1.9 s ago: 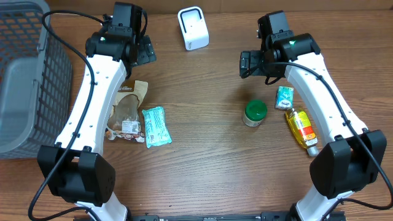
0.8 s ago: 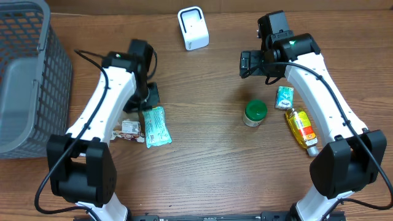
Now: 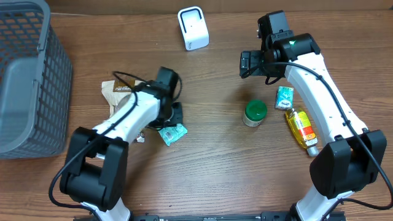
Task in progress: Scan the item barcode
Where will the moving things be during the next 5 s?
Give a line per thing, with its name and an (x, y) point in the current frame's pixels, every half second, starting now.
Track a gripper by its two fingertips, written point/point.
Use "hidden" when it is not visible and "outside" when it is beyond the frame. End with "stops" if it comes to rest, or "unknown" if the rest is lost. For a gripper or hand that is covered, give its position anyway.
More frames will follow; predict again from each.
teal wipes packet: (168, 125) (168, 125) (168, 125) (168, 125) (171, 125) (172, 125) (172, 125) (172, 125) (172, 125) (183, 128) (187, 130)
robot's left gripper: (172, 123)/(174, 122) (183, 119)/(183, 119) (154, 128)/(154, 128) (149, 123)/(149, 123) (163, 116)/(163, 116) (163, 117)/(164, 117) (160, 121)/(161, 120) (151, 122)/(151, 122) (154, 121)/(154, 121) (174, 122)/(175, 122) (170, 110)/(170, 110)

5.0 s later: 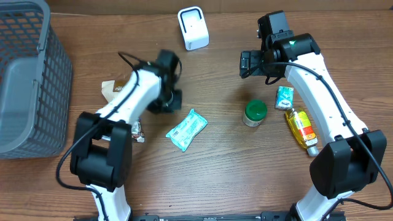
robot's left gripper: (170, 110)/(170, 110) (94, 74)/(119, 66) (76, 79)/(106, 67) stops
robot's right gripper: (244, 68)/(275, 70) (244, 68)/(275, 70) (244, 68)/(275, 70) (244, 68)/(275, 70) (244, 68)/(275, 70) (240, 64)/(270, 67) (215, 79)/(225, 80) (190, 126)/(190, 126) (197, 134)/(197, 134) (184, 119)/(184, 119) (183, 129)/(183, 129)

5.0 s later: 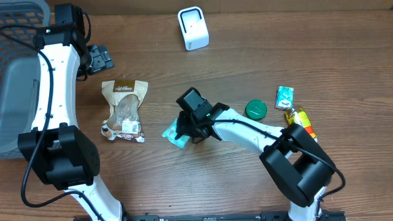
teal wipes packet: (182, 127) (179, 117) stops
robot's right gripper: (183, 129)/(183, 129) (179, 115)/(180, 115) (172, 123)/(172, 123) (168, 117)/(168, 117) (164, 127)/(164, 127) (164, 110)/(165, 110) (172, 114)/(175, 114) (179, 117)/(182, 117) (174, 132)/(177, 132) (174, 121)/(183, 121) (188, 102)/(203, 103)

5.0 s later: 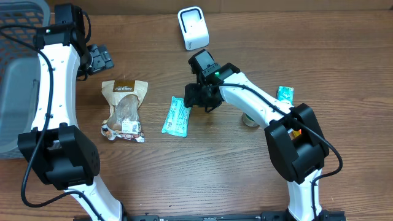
robot's right gripper: (188, 102)/(203, 103) (197, 102)/(214, 101) (193, 97)/(212, 97) (185, 87)/(207, 87) (179, 78)/(204, 78) (178, 80)/(203, 79) (190, 102)/(215, 101) (193, 114)/(219, 112) (187, 102)/(215, 101) (187, 102)/(215, 101) (199, 99)/(227, 102)

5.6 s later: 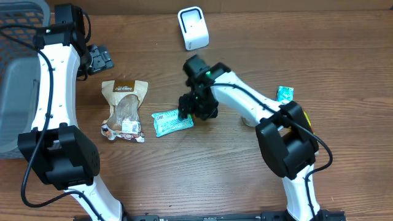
robot's right gripper: (183, 117)/(201, 117) (182, 118)/(199, 118) (182, 117)/(195, 118) (181, 117)/(195, 118) (175, 117)/(201, 118) stops

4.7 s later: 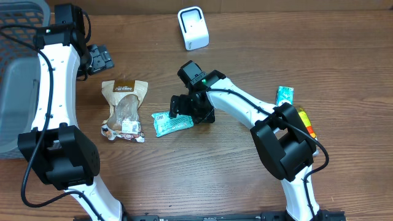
teal wipes packet: (173, 122) (173, 122) (173, 122) (172, 122) (172, 122) (172, 122) (173, 122) (173, 122) (174, 117) (178, 115) (184, 112)
robot's right gripper: (172, 117)/(198, 121) (170, 113)/(196, 117) (180, 112)/(199, 117) (180, 124)/(193, 126) (184, 115)/(197, 119) (181, 117)/(193, 120) (181, 117)/(192, 120) (183, 118)/(192, 120) (186, 116)/(186, 116) (200, 90)/(200, 90) (205, 104)/(205, 104)

